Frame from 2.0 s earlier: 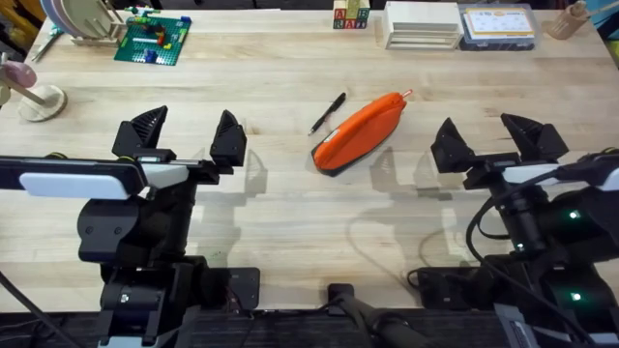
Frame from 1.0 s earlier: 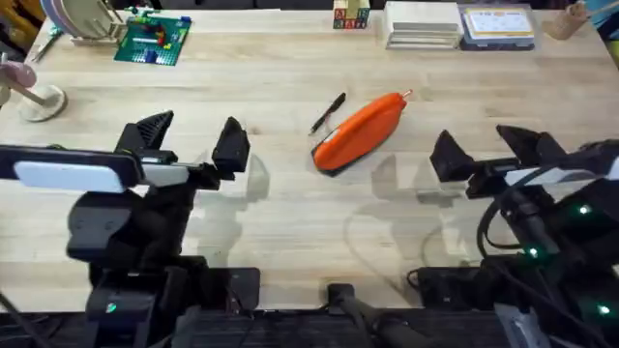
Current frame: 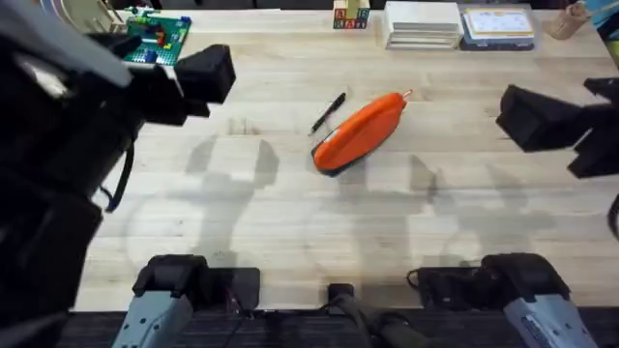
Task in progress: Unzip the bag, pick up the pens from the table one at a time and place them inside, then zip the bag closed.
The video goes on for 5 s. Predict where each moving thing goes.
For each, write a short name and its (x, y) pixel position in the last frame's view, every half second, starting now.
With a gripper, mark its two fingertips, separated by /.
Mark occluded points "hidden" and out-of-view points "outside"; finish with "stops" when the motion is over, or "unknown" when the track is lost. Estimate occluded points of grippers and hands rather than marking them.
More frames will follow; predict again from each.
robot's left gripper: (141, 37)/(212, 42) (165, 32)/(228, 38) (220, 68)/(271, 92) (286, 99)/(317, 149) (314, 124)/(336, 171) (315, 122)/(340, 163) (317, 125)/(348, 154) (311, 136)/(344, 162) (315, 135)/(348, 159) (320, 143)/(348, 163) (334, 151)/(334, 151)
robot's right gripper: (516, 82)/(592, 77) (505, 78)/(578, 74) stops

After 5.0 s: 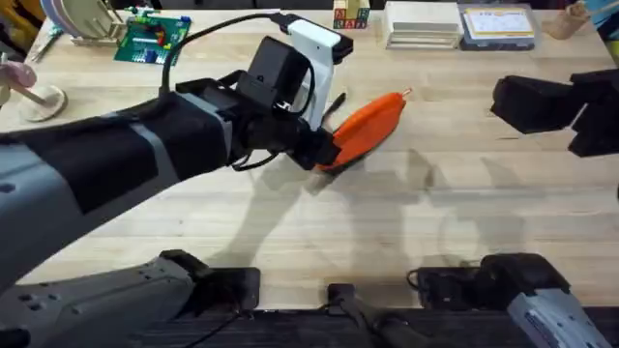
robot's right gripper: (505, 76)/(577, 72) (496, 78)/(564, 73) (457, 70)/(512, 66) (429, 80)/(473, 71) (420, 83)/(459, 63) (410, 73)/(447, 60) (407, 74)/(443, 64) (407, 74)/(443, 65) (405, 67)/(441, 74) (409, 51)/(437, 87) (410, 49)/(435, 89)

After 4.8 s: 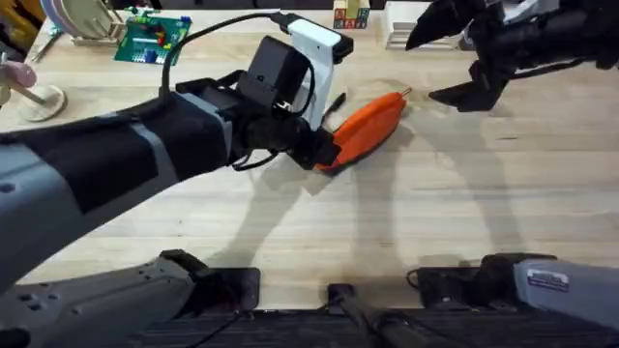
robot's right gripper: (412, 47)/(434, 91) (406, 59)/(439, 79) (409, 67)/(441, 28) (416, 75)/(433, 19) (415, 73)/(426, 13) (416, 91)/(422, 34) (407, 111)/(406, 61) (400, 111)/(397, 65) (394, 105)/(392, 77) (393, 99)/(392, 89) (395, 93)/(395, 93)

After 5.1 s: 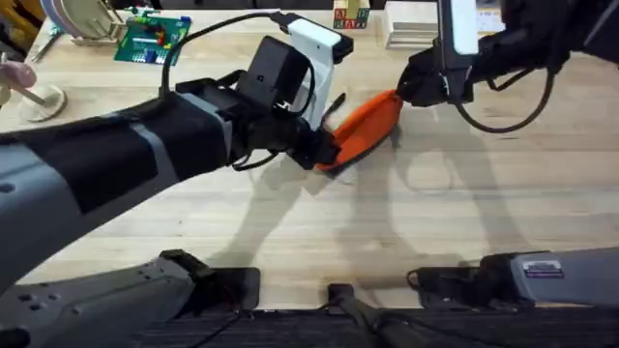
robot's right gripper: (396, 92)/(396, 92) (395, 100)/(395, 100) (360, 117)/(360, 117) (348, 123)/(348, 123) (371, 97)/(369, 89) (386, 124)/(382, 54) (401, 129)/(405, 53) (423, 119)/(457, 49) (429, 101)/(482, 59) (430, 118)/(483, 88) (430, 117)/(483, 89)

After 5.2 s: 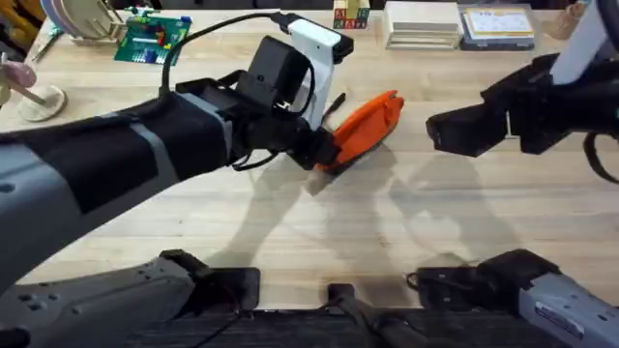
robot's right gripper: (430, 117)/(483, 89) (415, 121)/(463, 97) (395, 107)/(440, 87) (384, 115)/(425, 97) (375, 119)/(413, 104) (375, 115)/(406, 103) (386, 112)/(394, 110) (390, 111)/(390, 111) (390, 106)/(390, 106) (383, 104)/(383, 104) (348, 121)/(348, 121)

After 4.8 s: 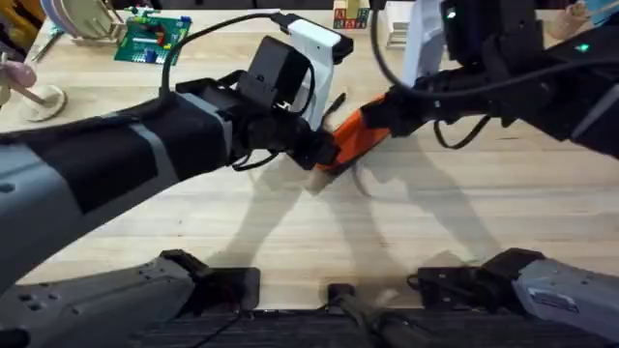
robot's left gripper: (334, 151)/(334, 151) (333, 151)/(333, 151) (334, 151)/(334, 151) (334, 151)/(334, 151) (323, 146)/(345, 162) (320, 141)/(351, 165) (322, 103)/(360, 134) (298, 94)/(342, 131) (292, 102)/(336, 138) (291, 104)/(335, 140) (290, 108)/(333, 144)
robot's right gripper: (363, 113)/(363, 113) (333, 131)/(333, 131) (335, 127)/(335, 127) (344, 130)/(384, 95) (371, 119)/(414, 90) (375, 124)/(417, 95) (389, 107)/(433, 70) (390, 95)/(428, 44) (406, 100)/(413, 29) (410, 112)/(409, 50) (400, 88)/(400, 87)

